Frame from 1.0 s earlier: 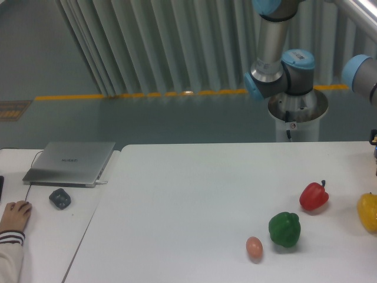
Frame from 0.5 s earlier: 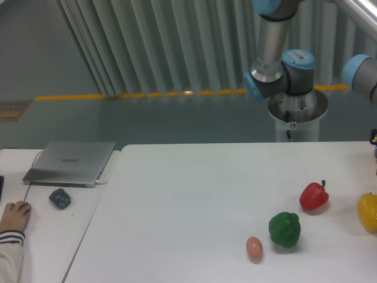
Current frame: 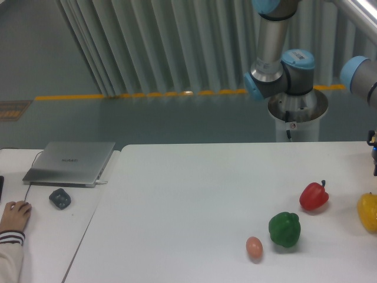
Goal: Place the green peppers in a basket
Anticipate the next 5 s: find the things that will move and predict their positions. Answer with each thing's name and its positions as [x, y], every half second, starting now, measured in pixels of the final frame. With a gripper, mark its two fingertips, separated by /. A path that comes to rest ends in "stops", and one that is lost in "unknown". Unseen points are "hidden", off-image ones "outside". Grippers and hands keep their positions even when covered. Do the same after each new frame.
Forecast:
gripper: outside outside/[370, 178] [371, 205]/[350, 181] [335, 205]/[317, 182] [303, 212]/[294, 188] [296, 225]/[290, 199] [292, 232]/[286, 206] [288, 233]/[283, 207] [294, 234]/[290, 214] [294, 229]/[292, 220] [295, 222]/[294, 219]

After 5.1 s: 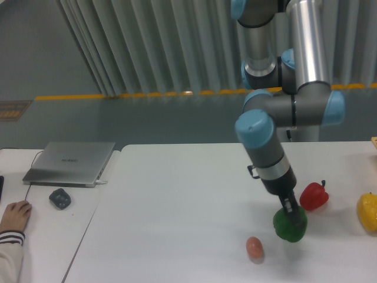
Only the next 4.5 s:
green bell pepper: [290, 224] [326, 210] [363, 202] hidden hidden hidden hidden hidden hidden hidden
gripper: [297, 221]/[296, 217] [333, 204]/[331, 201] outside outside outside outside outside outside outside outside

